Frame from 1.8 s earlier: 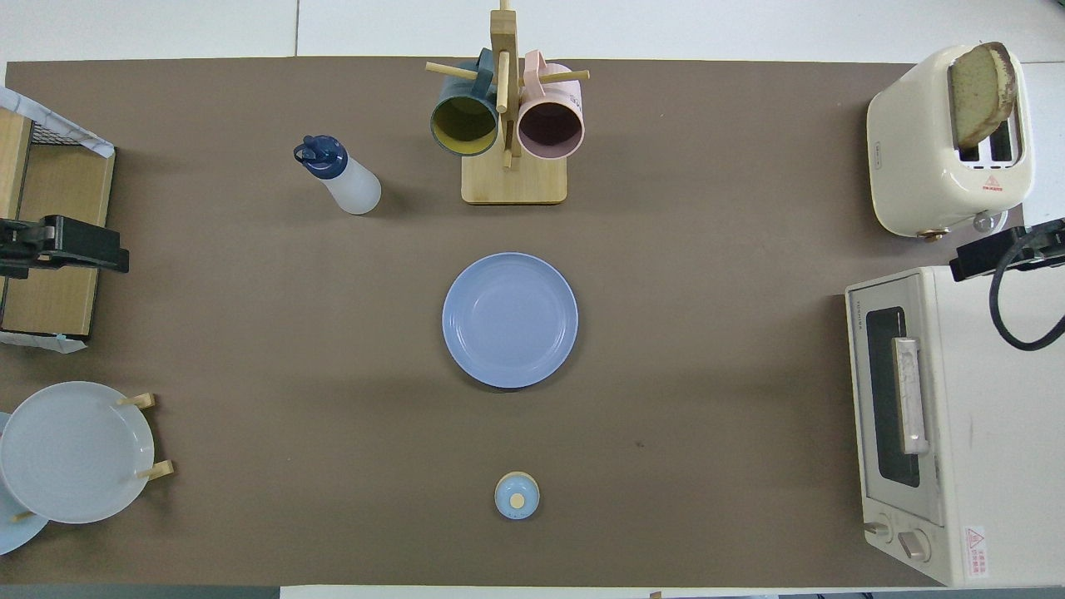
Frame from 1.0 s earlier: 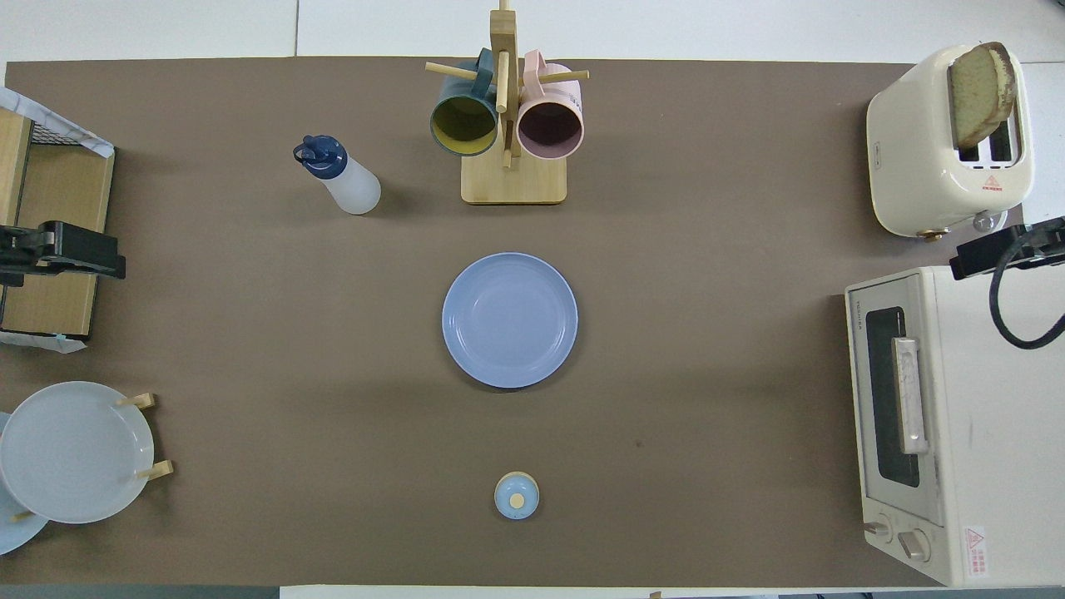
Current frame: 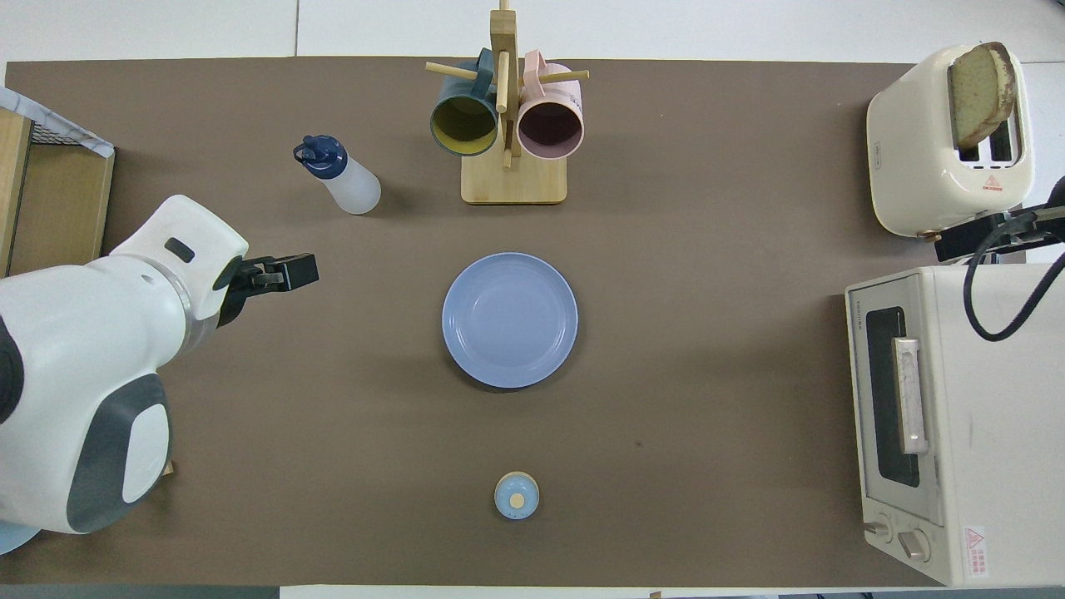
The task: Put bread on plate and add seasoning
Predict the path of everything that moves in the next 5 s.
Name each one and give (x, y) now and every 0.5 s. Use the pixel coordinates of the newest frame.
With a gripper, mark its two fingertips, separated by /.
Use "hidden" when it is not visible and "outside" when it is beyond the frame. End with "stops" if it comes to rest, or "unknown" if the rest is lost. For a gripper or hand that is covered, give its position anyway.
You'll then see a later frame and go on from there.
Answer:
slice of bread: (982, 100) (982, 100) (982, 100) (982, 100) (982, 100) (982, 100) (982, 100) (992, 93) (934, 93) (814, 136) (670, 202)
robot's left gripper: (300, 259)/(224, 268) (331, 262)/(263, 268) (353, 254)/(291, 259) (364, 249)/(305, 253) (368, 246)/(309, 251) (375, 235)/(318, 239) (366, 222)/(308, 224) (369, 204)/(311, 207) (363, 190)/(304, 192) (365, 179)/(305, 183) (367, 172)/(308, 179)
robot's right gripper: (1031, 237)/(943, 250) (1056, 150)/(958, 172) (1039, 103)/(947, 128) (1057, 93)/(979, 118) (1040, 88)/(972, 108) (1022, 87)/(968, 102) (1005, 93)/(989, 97) (1027, 80)/(1020, 83) (1010, 57)/(1003, 61) (840, 121)/(834, 124) (682, 197)/(677, 198)

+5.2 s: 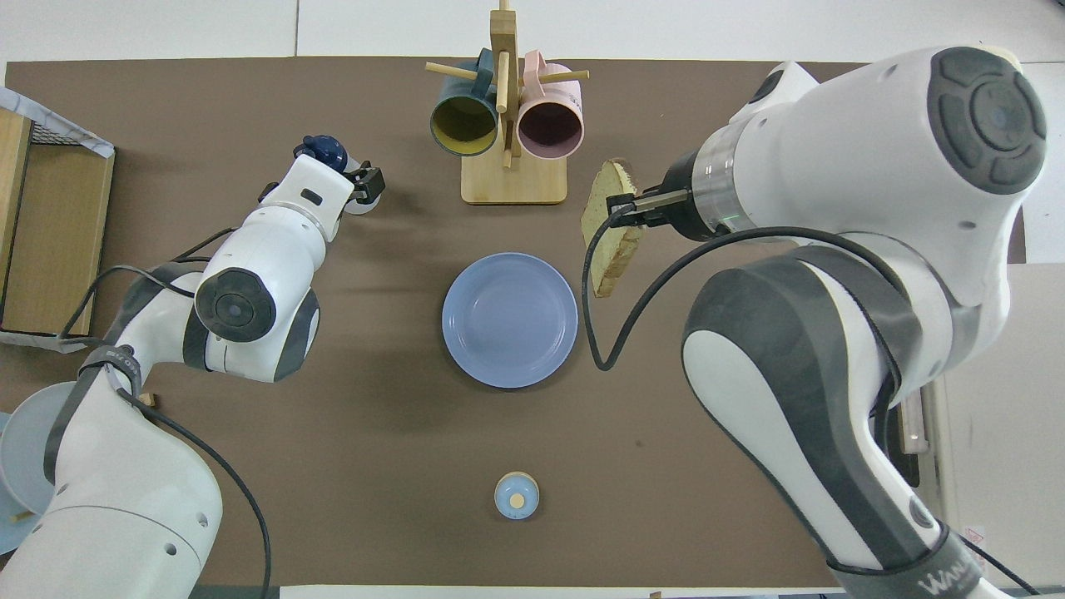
slice of bread: (611, 228) (531, 266) (500, 296) (497, 310) (503, 315) (513, 318) (523, 322) (532, 323) stops
seasoning bottle with blue cap: (341, 176) (341, 175) (341, 175) (341, 175) (339, 174) (336, 168) (321, 156) (301, 139) (286, 132) (268, 160) (277, 209)
robot's left gripper: (364, 164)/(305, 173) (366, 160)/(308, 170) (367, 160)/(309, 170) (367, 161)/(311, 170) (359, 159)/(322, 166) (351, 156)/(325, 161) (339, 146)/(314, 151) (315, 124)/(289, 130) (299, 118)/(271, 124) (277, 151)/(245, 152) (296, 204)/(262, 199)
robot's right gripper: (632, 214)/(626, 215) (547, 256)/(542, 256) (516, 293)/(510, 294) (507, 313)/(502, 313) (522, 320)/(518, 320) (545, 322)/(533, 323) (557, 326)/(535, 329) (590, 314)/(530, 325) (600, 290)/(540, 301) (601, 264)/(552, 266) (587, 273)/(539, 270)

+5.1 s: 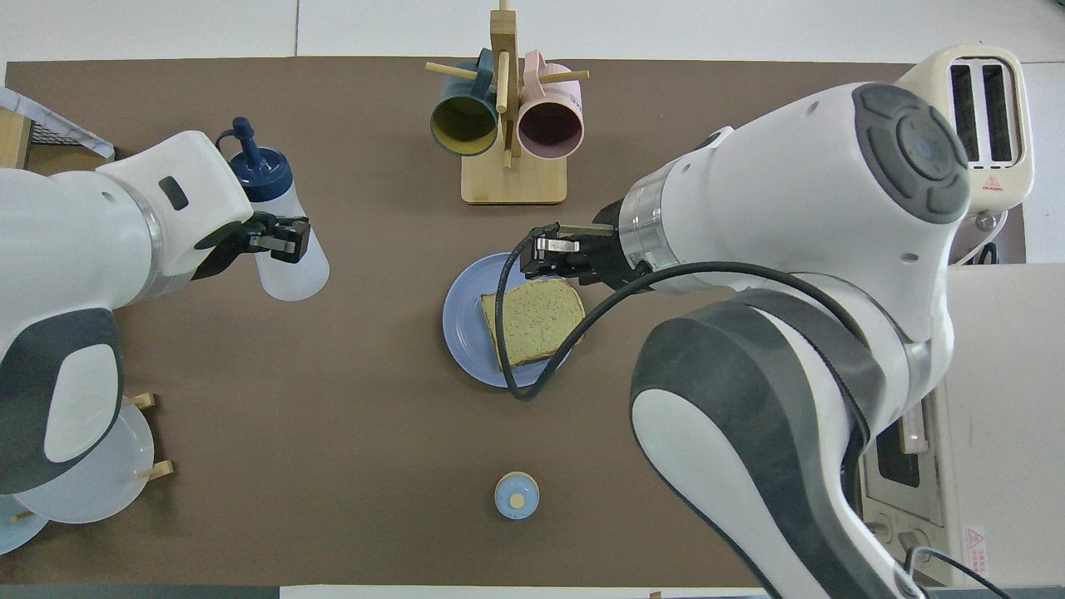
seasoning bottle with blue cap: (280, 223) (314, 303) (334, 356) (331, 383) (326, 394) stops
robot's left gripper: (298, 224)/(265, 215) (335, 312)/(309, 290) (346, 379)/(327, 350) (338, 414)/(326, 381) (330, 420)/(322, 387) stops
robot's right gripper: (580, 274)/(531, 268) (553, 265)/(499, 248) (464, 272)/(415, 248) (397, 286)/(346, 258) (392, 322)/(344, 307) (401, 335)/(351, 321) (398, 340)/(353, 328) (392, 341)/(356, 332) (390, 344)/(355, 336) (379, 343)/(365, 339) (377, 340)/(371, 339)

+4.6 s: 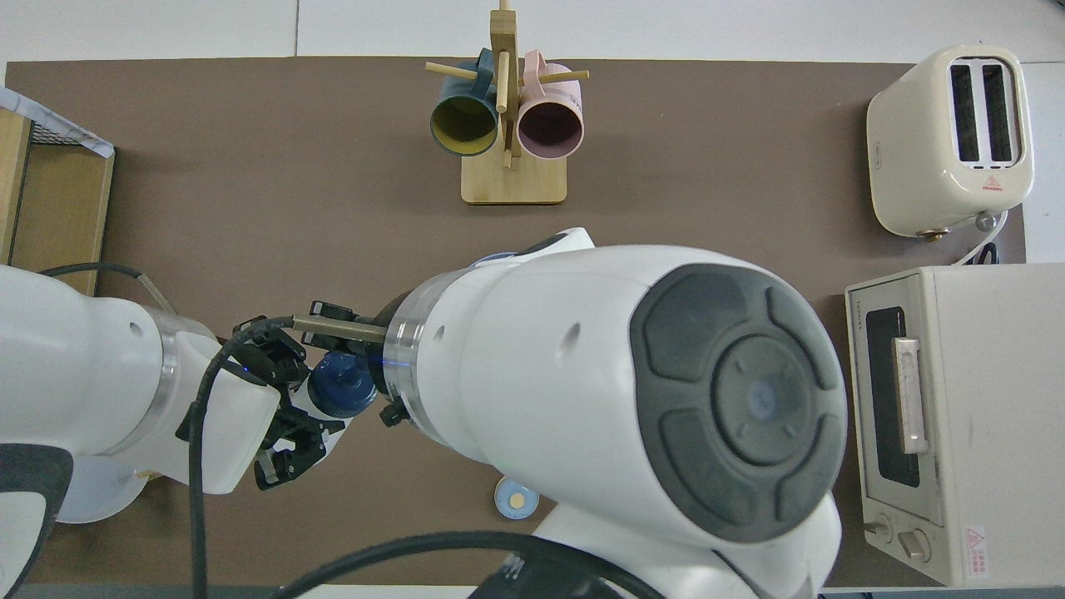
seasoning bottle with blue cap: (326, 396) (327, 396) (329, 396) (331, 396) (332, 396) (335, 396) (360, 395) (365, 374) (371, 352) (396, 336) hidden
robot's left gripper: (332, 423)/(325, 390) (333, 423)/(326, 390) (334, 420)/(327, 387) (335, 421)/(328, 389) (335, 421)/(328, 390) (337, 422)/(329, 392) (357, 420)/(348, 391) (368, 397)/(358, 368) (354, 377)/(344, 349) (395, 355)/(386, 330) (407, 347)/(398, 322)
robot's right gripper: (376, 341)/(370, 339) (376, 340)/(371, 339) (387, 325)/(382, 324) (399, 315)/(393, 313) (467, 301)/(404, 289) (695, 228)/(613, 230) (904, 215)/(814, 221) (975, 238)/(883, 241) (992, 273)/(901, 277) (1011, 277)/(920, 277) (1012, 277)/(921, 277)

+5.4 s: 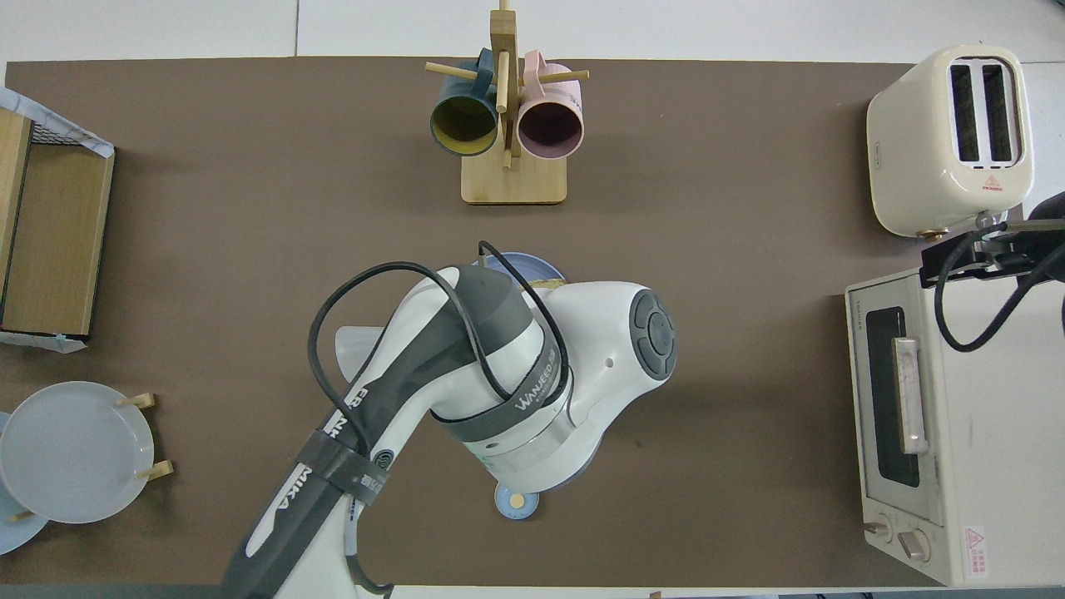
seasoning bottle with blue cap: (413, 344) (417, 340) (417, 336) (412, 322) (391, 298) (433, 333) (443, 342) (439, 334) (437, 325) (449, 337) (418, 308)
robot's left gripper: (412, 348)/(405, 324) (407, 343)/(403, 319) (407, 345)/(404, 321) (406, 334)/(405, 312) (373, 299)/(372, 276) (417, 330)/(417, 307) (440, 355)/(440, 332) (373, 295)/(369, 272) (422, 328)/(421, 306) (446, 351)/(445, 328) (400, 309)/(396, 287)

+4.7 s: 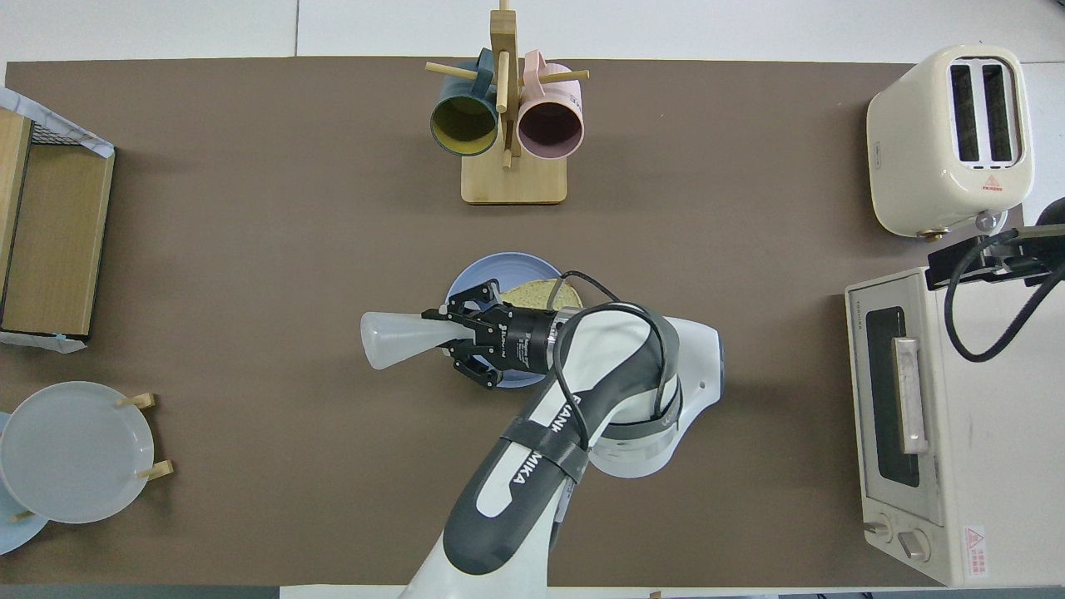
seasoning bottle with blue cap: (441, 331) (397, 288) (368, 261) hidden hidden (191, 163) (217, 145) (243, 159) (278, 174) (307, 183) (319, 190)
robot's left gripper: (428, 337)/(425, 314) (384, 289)/(379, 267) (347, 256)/(337, 233) (284, 226)/(265, 204) (202, 204)/(172, 186) (204, 161)/(170, 152) (228, 140)/(197, 141) (253, 150)/(226, 152) (292, 167)/(268, 168) (320, 176)/(298, 175) (331, 184)/(310, 183)

